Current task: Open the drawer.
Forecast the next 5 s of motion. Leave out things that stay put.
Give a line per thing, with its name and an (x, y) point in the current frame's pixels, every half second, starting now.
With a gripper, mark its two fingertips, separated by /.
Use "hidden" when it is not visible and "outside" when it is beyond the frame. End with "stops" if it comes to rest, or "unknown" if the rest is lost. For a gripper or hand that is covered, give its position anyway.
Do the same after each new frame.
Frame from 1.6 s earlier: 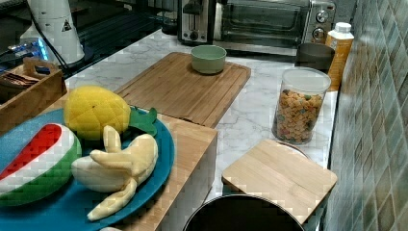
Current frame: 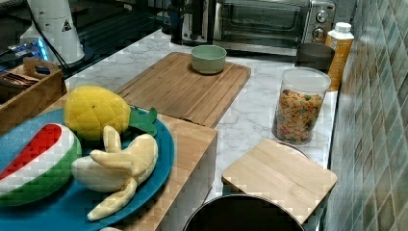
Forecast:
wooden drawer with black cord handle: hidden hidden hidden hidden hidden hidden (112, 147) (125, 131) (136, 117) (145, 108) (155, 98)
black robot gripper: (177, 44)/(205, 44) (146, 63)/(175, 62) (114, 82)/(144, 81) (107, 94)/(137, 94) (116, 103)/(144, 104) (123, 109)/(151, 111) (124, 107)/(152, 110) (141, 95)/(167, 97) (154, 84)/(179, 86) (163, 77)/(186, 79) (171, 69)/(193, 71)

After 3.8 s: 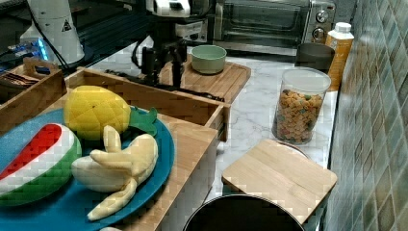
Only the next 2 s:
wooden drawer with black cord handle: (132, 121) (142, 112) (151, 102) (156, 98) (157, 96)
black robot gripper: (151, 87)/(177, 89) (160, 80)/(183, 82) (168, 72)/(190, 74) (173, 68)/(193, 71) (175, 68)/(194, 71)

